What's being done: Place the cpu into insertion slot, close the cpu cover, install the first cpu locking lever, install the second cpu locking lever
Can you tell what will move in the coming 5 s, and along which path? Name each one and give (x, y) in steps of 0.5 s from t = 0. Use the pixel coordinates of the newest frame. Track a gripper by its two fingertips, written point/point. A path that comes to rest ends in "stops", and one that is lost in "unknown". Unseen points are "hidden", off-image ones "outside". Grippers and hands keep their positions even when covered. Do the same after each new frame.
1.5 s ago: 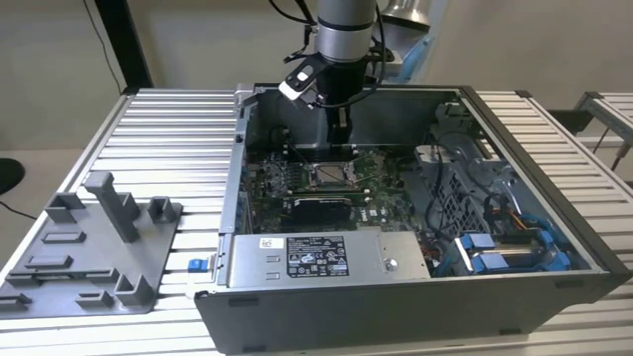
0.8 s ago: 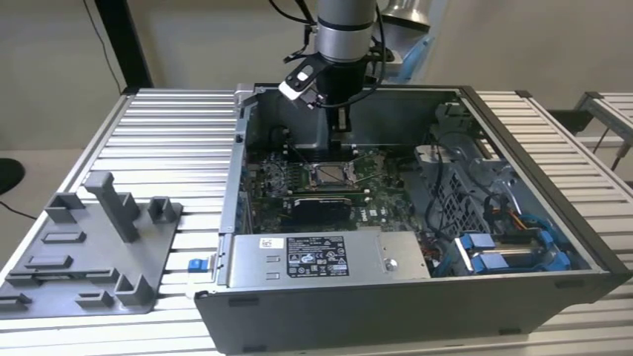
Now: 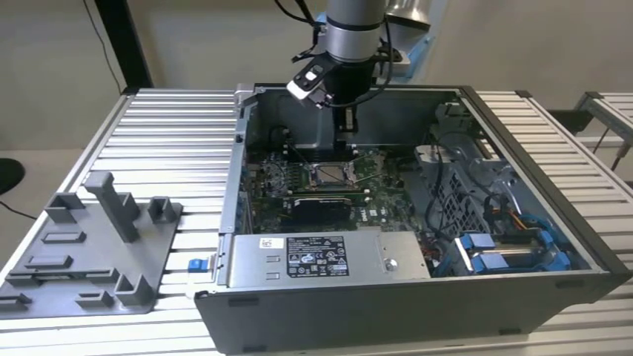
gripper: (338, 150)/(338, 150) (347, 150)/(347, 150) (358, 150)/(358, 150) (370, 152)/(370, 152) (380, 155)/(380, 155) (391, 157)/(391, 157) (394, 158)/(394, 158) (394, 160)/(394, 160) (393, 162)/(393, 162) (392, 165)/(392, 165) (391, 167)/(391, 167)

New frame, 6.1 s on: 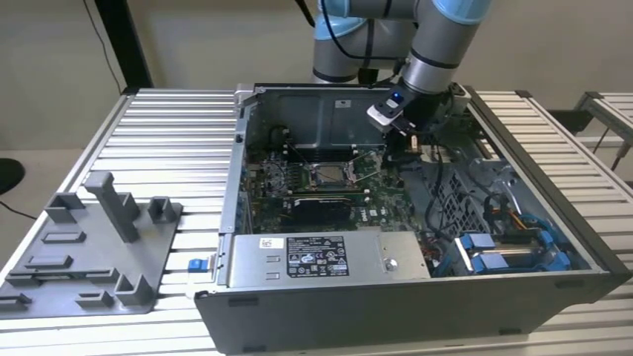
metal cpu socket cover: (366, 165) (365, 164) (363, 162) (360, 161) (356, 160) (351, 159) (346, 164) (340, 168) (335, 172) stops
gripper: (386, 168)/(386, 168) (385, 166)/(385, 166) (383, 164)/(383, 164) (378, 162)/(378, 162) (372, 161)/(372, 161) (364, 160)/(364, 160) (355, 160)/(355, 160) (345, 160)/(345, 160) (340, 161)/(340, 161) (328, 164)/(328, 164) (319, 164)/(319, 164)

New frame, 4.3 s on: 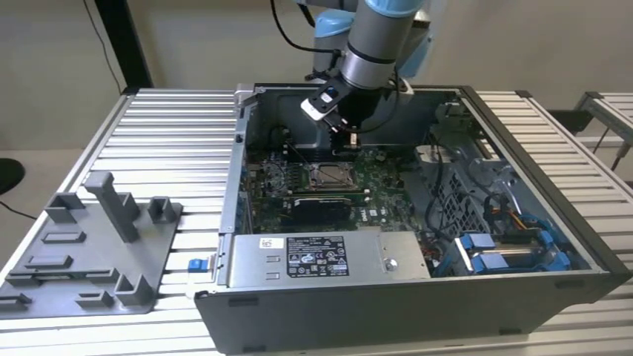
gripper: (333, 163)/(333, 163) (321, 165)/(321, 165) (316, 163)/(316, 163) (312, 159)/(312, 159) (309, 159)/(309, 159) (308, 159)/(308, 159) (307, 159)/(307, 159) (307, 159)/(307, 159) (300, 158)/(300, 158) (292, 157)/(292, 157) (284, 156)/(284, 156)

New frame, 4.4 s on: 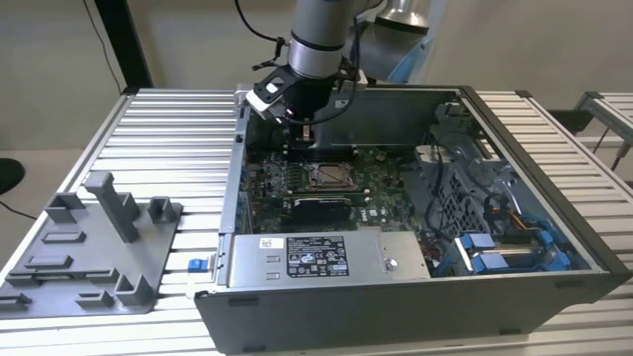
gripper: (293, 157)/(293, 157) (285, 156)/(285, 156) (277, 154)/(277, 154) stops

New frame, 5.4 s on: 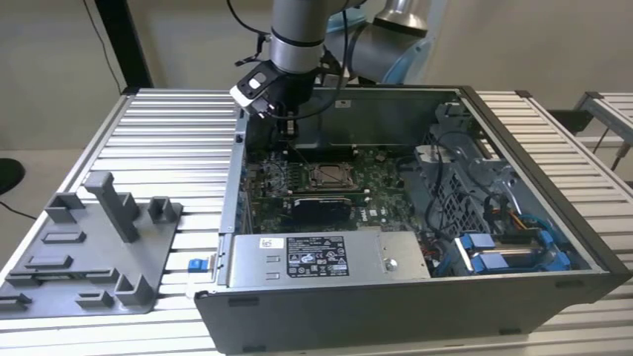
cpu locking lever: (301, 155) (301, 155) (302, 154) (304, 154) (306, 153) (307, 153) (309, 152) (312, 152) stops
gripper: (281, 149)/(281, 149) (283, 147)/(283, 147) (285, 146)/(285, 146) (288, 145)/(288, 145) (291, 144)/(291, 144) (294, 143)/(294, 143) (298, 143)/(298, 143) (301, 142)/(301, 142) (305, 142)/(305, 142) (309, 142)/(309, 142) (311, 142)/(311, 142)

